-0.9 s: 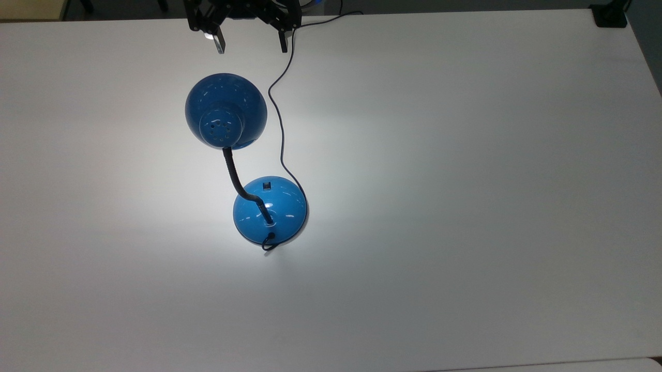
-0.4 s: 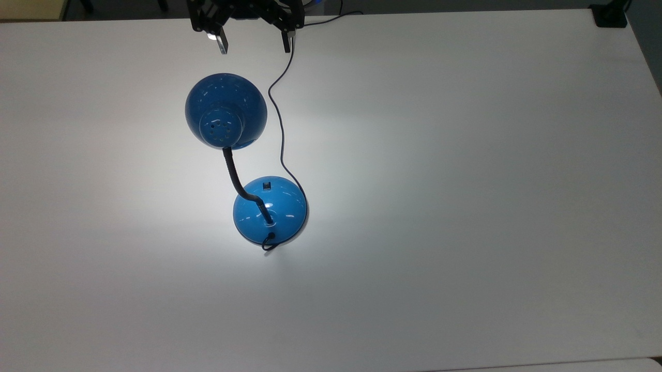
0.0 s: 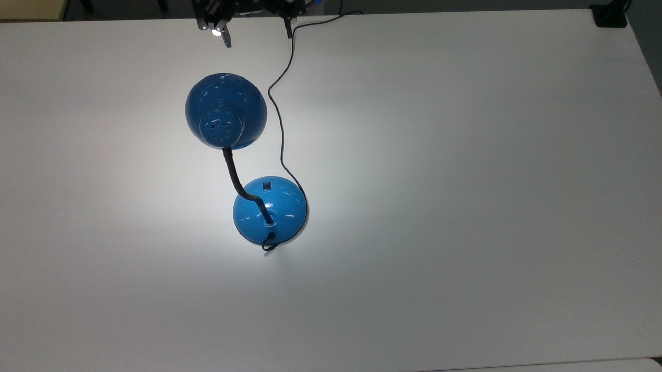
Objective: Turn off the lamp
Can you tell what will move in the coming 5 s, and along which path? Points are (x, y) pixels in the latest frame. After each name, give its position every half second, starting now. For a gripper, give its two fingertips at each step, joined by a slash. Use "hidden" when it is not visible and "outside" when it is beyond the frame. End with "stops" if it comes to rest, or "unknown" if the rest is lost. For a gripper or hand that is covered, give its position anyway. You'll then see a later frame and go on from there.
gripper: (232, 49)/(286, 37) (249, 49)/(280, 35) (268, 70)/(270, 69) (272, 115)/(272, 115) (267, 162)/(267, 162) (273, 176)/(273, 176) (273, 183)/(273, 183) (274, 188)/(274, 188) (276, 189)/(276, 189) (278, 189)/(278, 189) (292, 170)/(293, 170)

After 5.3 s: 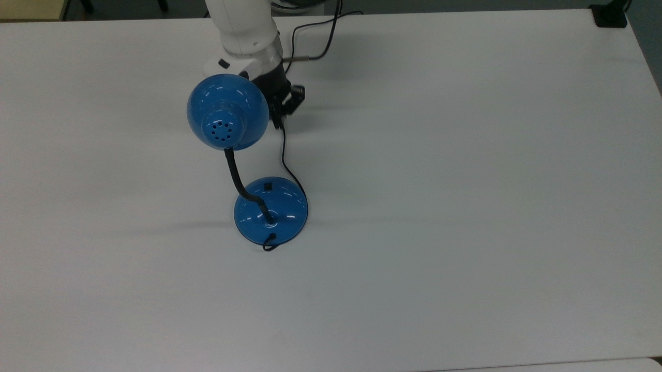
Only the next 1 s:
gripper: (285, 131)/(288, 130) (241, 57)/(279, 50) (212, 34)/(268, 31)

